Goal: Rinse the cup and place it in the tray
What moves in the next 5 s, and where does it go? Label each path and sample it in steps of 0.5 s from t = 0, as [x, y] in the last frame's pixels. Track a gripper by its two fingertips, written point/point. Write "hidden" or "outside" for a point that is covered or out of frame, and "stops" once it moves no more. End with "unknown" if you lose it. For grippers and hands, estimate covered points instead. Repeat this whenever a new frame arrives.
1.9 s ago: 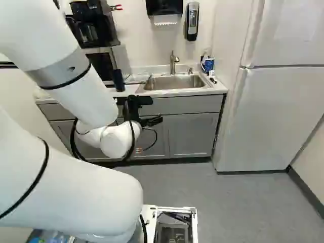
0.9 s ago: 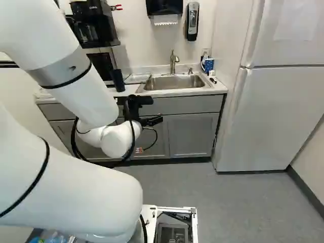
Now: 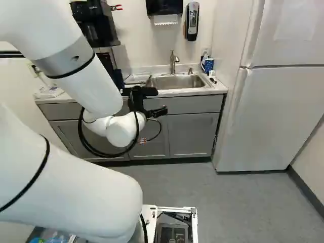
black robot gripper: [140, 110]/[165, 107] [141, 102]/[166, 99] [142, 94]/[166, 90] [142, 86]/[166, 83] [142, 81]/[166, 78] [142, 76]/[166, 73] [141, 71]/[166, 69] [141, 67]/[165, 65] [140, 63]/[165, 62] [140, 60]/[164, 59] [139, 57]/[164, 57]

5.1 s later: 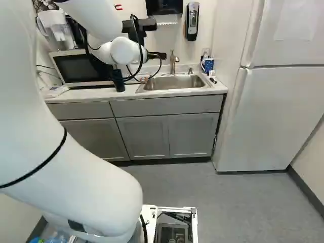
dark blue cup: [118, 80] [118, 80] [118, 80] [116, 81] [113, 81] [110, 82] [108, 83] [109, 83] [110, 84] [111, 85] [106, 86]
metal faucet handle: [173, 54] [173, 54] [173, 54] [171, 54] [169, 54] [168, 54] [171, 55] [177, 55] [183, 56] [189, 56] [188, 57]

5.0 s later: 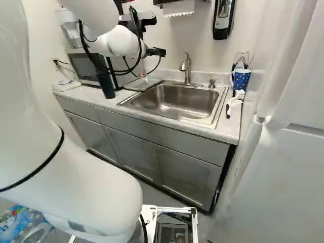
black robot gripper: [139, 53]/[164, 53] [139, 53]/[164, 53] [139, 53]/[164, 53] [140, 52]/[164, 53] [143, 49]/[167, 50] [148, 49]/[171, 50] [152, 54]/[176, 54] [158, 57]/[181, 55] [160, 55]/[183, 54] [160, 54]/[183, 52] [160, 52]/[183, 50]

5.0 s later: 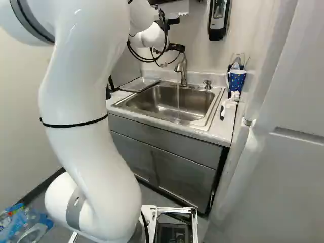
black robot gripper: [160, 52]/[183, 50] [160, 51]/[183, 50] [159, 51]/[182, 49] [158, 47]/[182, 46] [158, 51]/[184, 50] [160, 62]/[186, 63] [160, 68]/[187, 69] [158, 73]/[186, 75] [151, 73]/[179, 75] [143, 73]/[171, 75] [134, 73]/[161, 75]

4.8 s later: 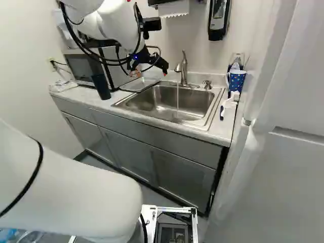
black robot gripper: [137, 73]/[165, 75] [129, 73]/[156, 75] [120, 72]/[147, 74] [113, 72]/[139, 74] [106, 73]/[131, 76] [99, 75]/[124, 78] [93, 76]/[117, 79] [92, 77]/[114, 79] [91, 77]/[112, 78] stops

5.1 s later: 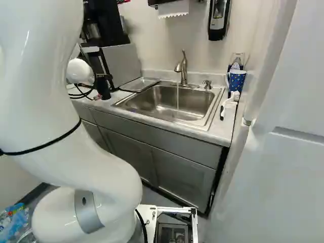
dark blue cup: [102, 87] [102, 87] [102, 87] [102, 87] [102, 87] [101, 87] [100, 85] [104, 82] [109, 79] [116, 76] [123, 74]
black robot gripper: [89, 78]/[111, 77] [89, 79]/[111, 78] [90, 83]/[112, 81] [91, 83]/[113, 82] [92, 84]/[114, 82] [93, 84]/[111, 82] [94, 83]/[108, 81] [96, 80]/[111, 78] [102, 76]/[116, 73] [109, 72]/[123, 70] [116, 70]/[130, 68]

